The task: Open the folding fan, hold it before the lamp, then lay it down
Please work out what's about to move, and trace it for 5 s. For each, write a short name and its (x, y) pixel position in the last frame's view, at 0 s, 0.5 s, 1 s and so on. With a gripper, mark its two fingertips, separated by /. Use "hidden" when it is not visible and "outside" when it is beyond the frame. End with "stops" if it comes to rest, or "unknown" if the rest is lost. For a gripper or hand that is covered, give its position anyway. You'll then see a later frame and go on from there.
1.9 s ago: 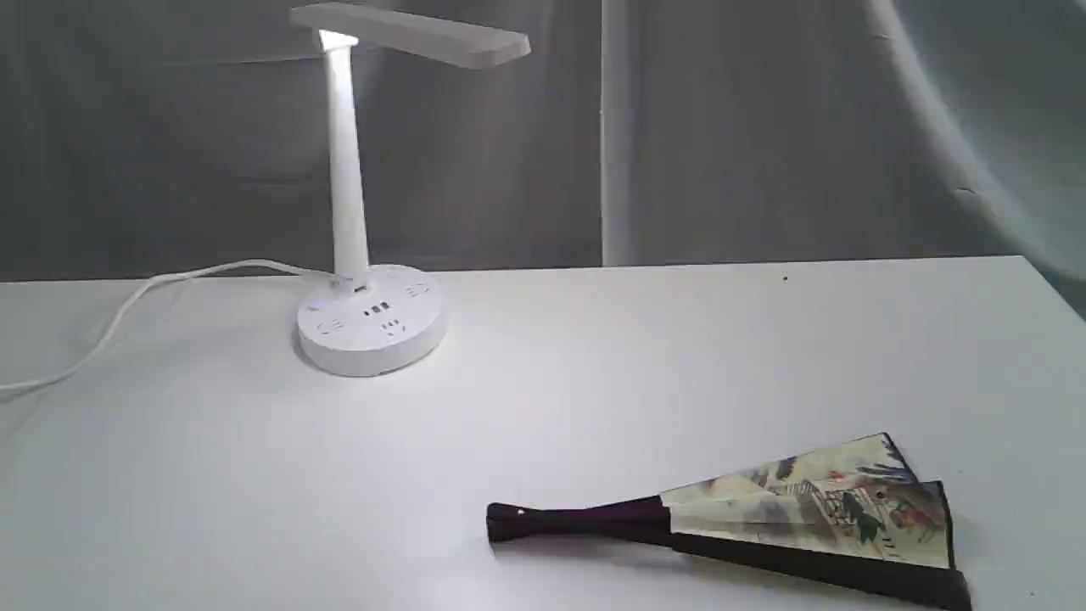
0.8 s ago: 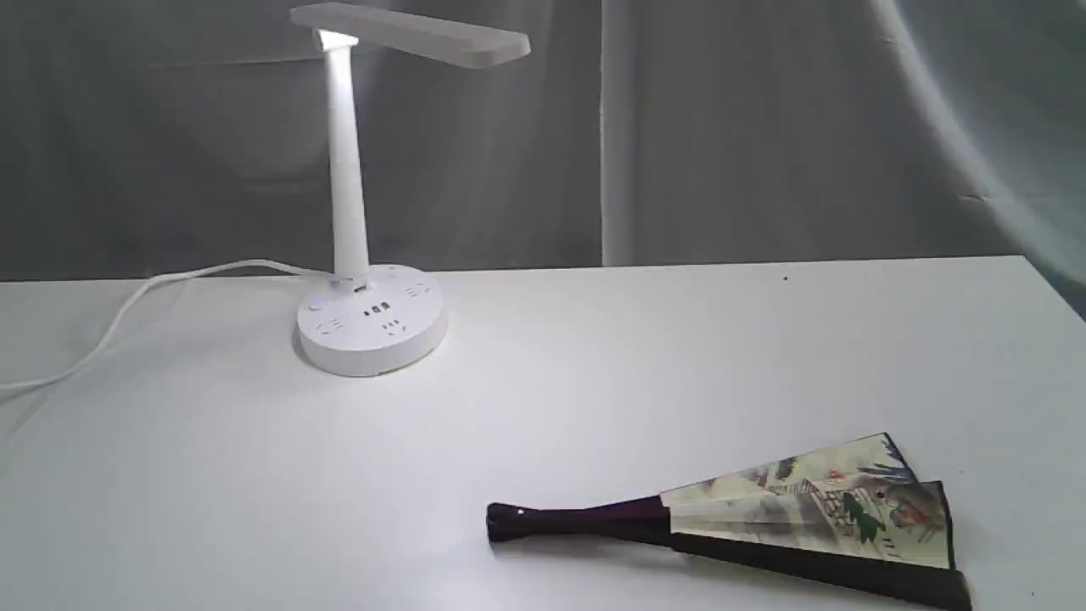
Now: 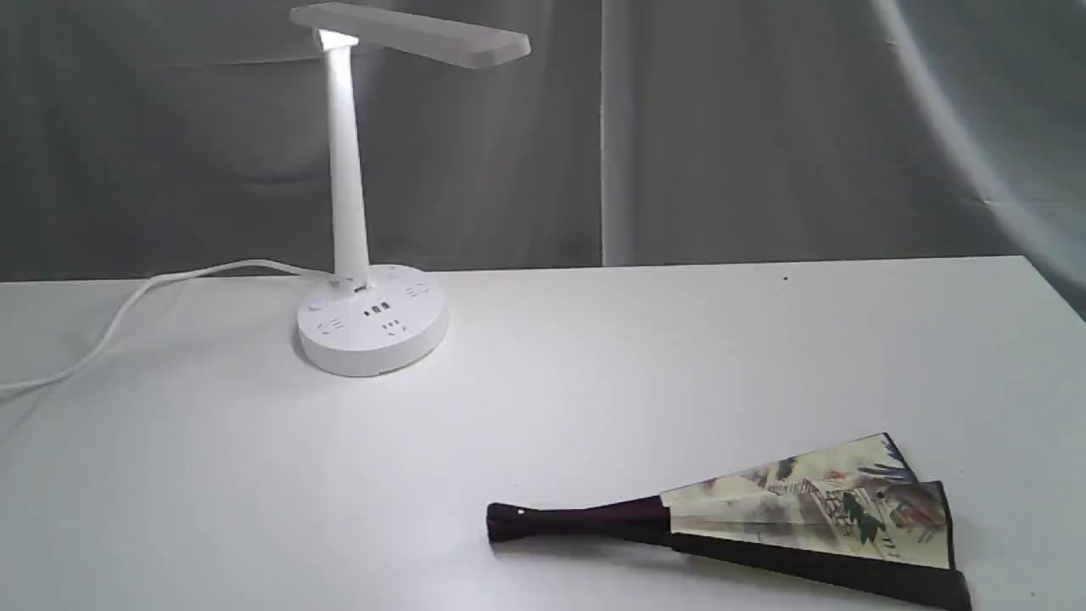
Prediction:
robot's left gripper: outside outside outside outside (35, 558)/(35, 558) (159, 588)/(159, 588) (282, 532)/(318, 552) (408, 468)/(456, 510) (534, 436)/(572, 484) (667, 447)/(692, 486) (700, 465)/(737, 517)
robot's right gripper: outside outside outside outside outside (1009, 521)/(1014, 521) (962, 529)/(1001, 534) (961, 529)/(1000, 533) (961, 529)/(1000, 533) (972, 535)/(1011, 538) (972, 535)/(1012, 538)

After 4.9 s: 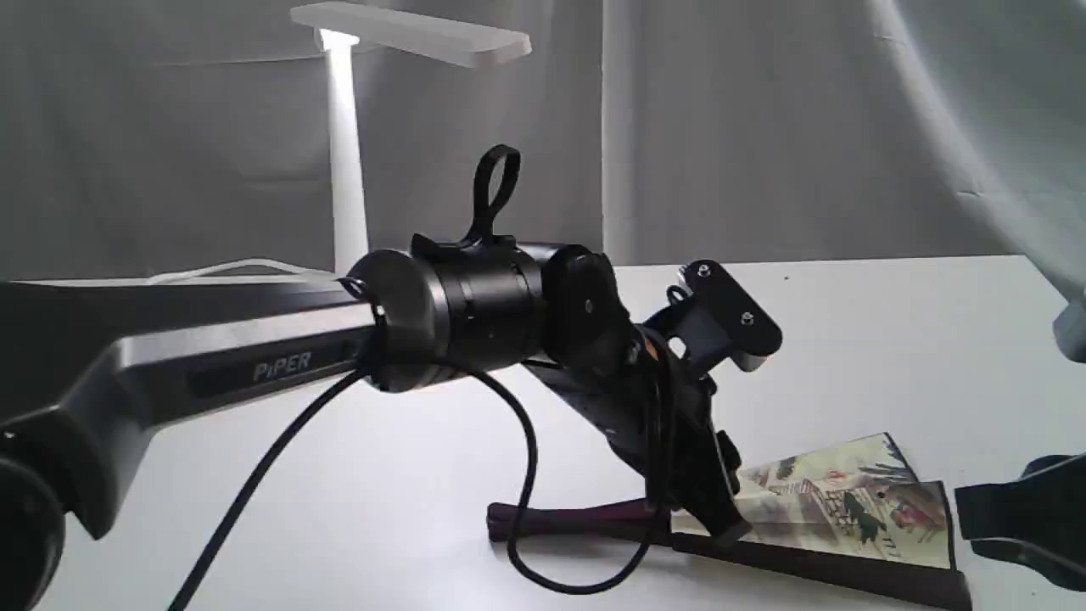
painted folding fan: (777, 523) (777, 523) (777, 523) (755, 513) (747, 512) (740, 511) (711, 499) (682, 487) (676, 499) stops
robot's left gripper: (699, 453)/(737, 505) (698, 484)/(734, 535) (694, 478)/(728, 526) (655, 483)/(695, 522) (635, 473)/(686, 520) (694, 460)/(749, 525) (686, 477)/(730, 521) (617, 483)/(669, 500) (665, 532)/(717, 513) (604, 465)/(677, 448) (469, 477)/(541, 502)
robot's right gripper: (972, 535)/(1012, 538) (973, 535)/(1012, 539) (973, 535)/(1012, 539) (973, 535)/(1012, 539) (973, 535)/(1012, 539) (973, 535)/(1012, 539) (973, 535)/(1012, 539) (973, 536)/(1012, 539) (973, 536)/(1012, 539) (929, 510)/(966, 521) (897, 490)/(963, 513)

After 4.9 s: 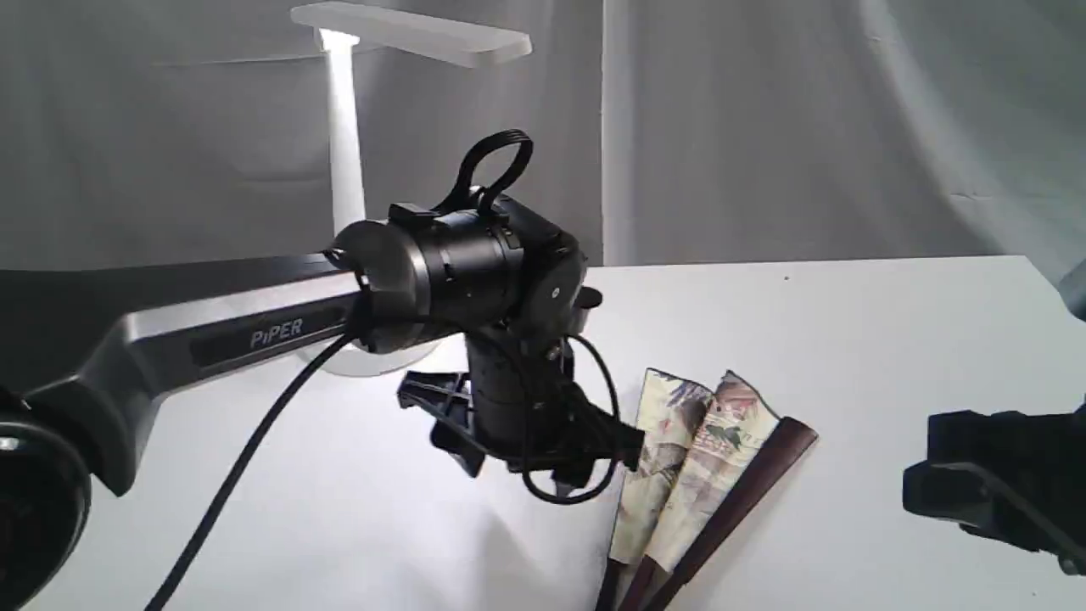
painted folding fan: (684, 501) (684, 501) (684, 501) (684, 501) (684, 501) (684, 501) (684, 501) (682, 500) (679, 499) (672, 498) (660, 496)
robot's left gripper: (497, 473)/(580, 493) (435, 465)/(457, 473) (347, 509)/(363, 514) (314, 549)/(330, 555) (309, 543)/(325, 547) stops
robot's right gripper: (903, 492)/(957, 511) (820, 516)/(887, 539) (736, 541)/(785, 579) (697, 571)/outside (655, 522)/(705, 580) (658, 519)/(706, 580) (667, 498)/(712, 562) (659, 501)/(702, 568) (637, 511)/(673, 578) (643, 532)/(669, 572) (651, 548)/(663, 564)

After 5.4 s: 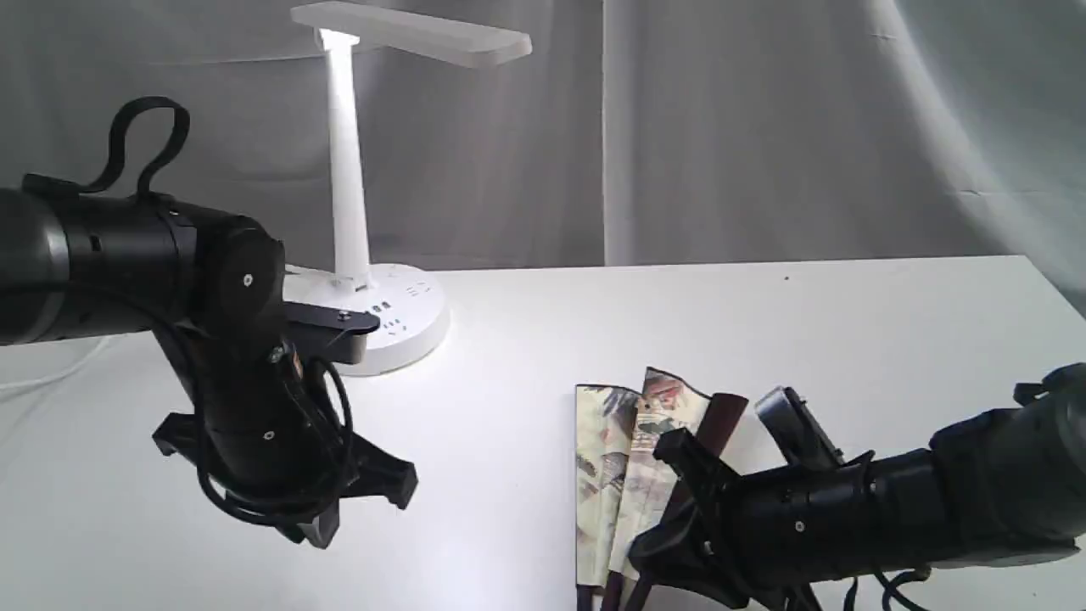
painted folding fan: (638, 501) (604, 480) (619, 417) (619, 415) (617, 420) (613, 428) (613, 430) (617, 423) stops
robot's left gripper: (315, 534)/(332, 538) (315, 534)/(332, 538) (337, 504)/(353, 508) (381, 461)/(397, 463) (387, 329)/(394, 329) (365, 389)/(391, 385) (461, 443)/(514, 418) (530, 421)/(574, 391) (552, 408)/(589, 381) (542, 411)/(580, 372) (526, 428)/(568, 376)
robot's right gripper: (630, 553)/(640, 566) (593, 535)/(598, 541) (621, 463)/(624, 469) (623, 461)/(626, 467) (623, 469)/(625, 475) (623, 490)/(626, 496) (623, 496)/(626, 502) (622, 489)/(625, 495) (623, 467)/(625, 473) stops

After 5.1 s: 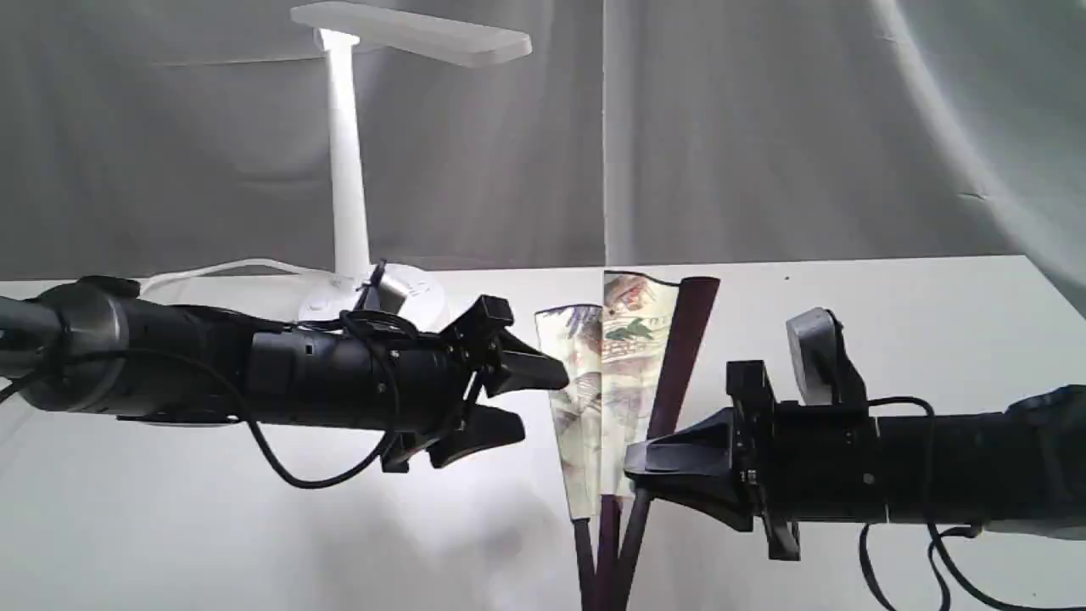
painted folding fan: (619, 423) (609, 430) (590, 439) (589, 432) (597, 405) (605, 377) (615, 351) (636, 334) (657, 316) (647, 302) (620, 310)
robot's left gripper: (528, 427)/(569, 376) (536, 419)/(563, 385) (546, 453)/(573, 417) (553, 433)/(561, 421) (515, 396)/(518, 388) (486, 375)/(487, 372) (489, 371)/(489, 368) (488, 380)/(488, 377) (469, 363)/(470, 360) (430, 355)/(431, 352) (377, 382)/(378, 378)
robot's right gripper: (623, 466)/(625, 473) (601, 478)/(604, 484) (592, 483)/(595, 490) (593, 482)/(595, 489) (607, 429)/(610, 436) (657, 399)/(659, 405) (725, 373)/(727, 380) (796, 354)/(798, 361) (837, 345)/(837, 353) (836, 346)/(836, 354) (825, 359)/(826, 368)

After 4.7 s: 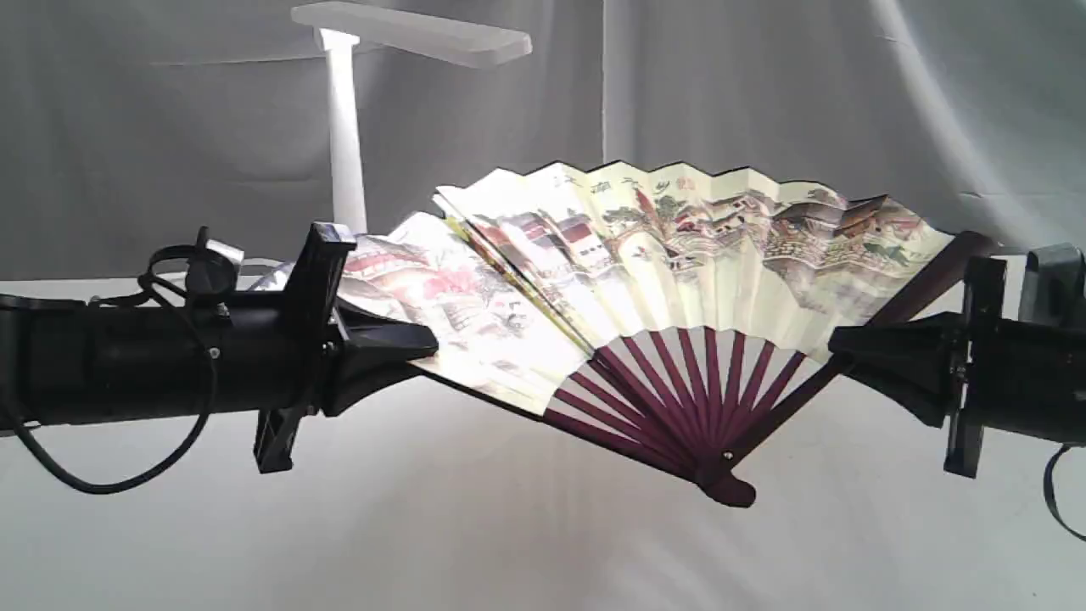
painted folding fan: (635, 297) (611, 319) (587, 341) (573, 328) (559, 316) (553, 309) (562, 281) (550, 263) (536, 236) (512, 234) (492, 210)
robot's left gripper: (423, 359)/(424, 356) (366, 406)/(367, 403) (341, 395)/(342, 391) (327, 428)/(328, 424) (296, 381)/(297, 377) (286, 372)/(287, 368) (284, 361)/(285, 357) (266, 358)/(267, 352) (228, 337)/(228, 330) (205, 336)/(205, 329) (175, 289)/(175, 282)
robot's right gripper: (835, 347)/(835, 355) (820, 370)/(821, 378) (817, 372)/(818, 381) (816, 374)/(817, 383) (817, 361)/(817, 371) (820, 346)/(820, 357) (833, 302)/(833, 313) (825, 282)/(826, 293) (821, 244)/(821, 255) (791, 240)/(791, 250) (738, 182)/(739, 193)

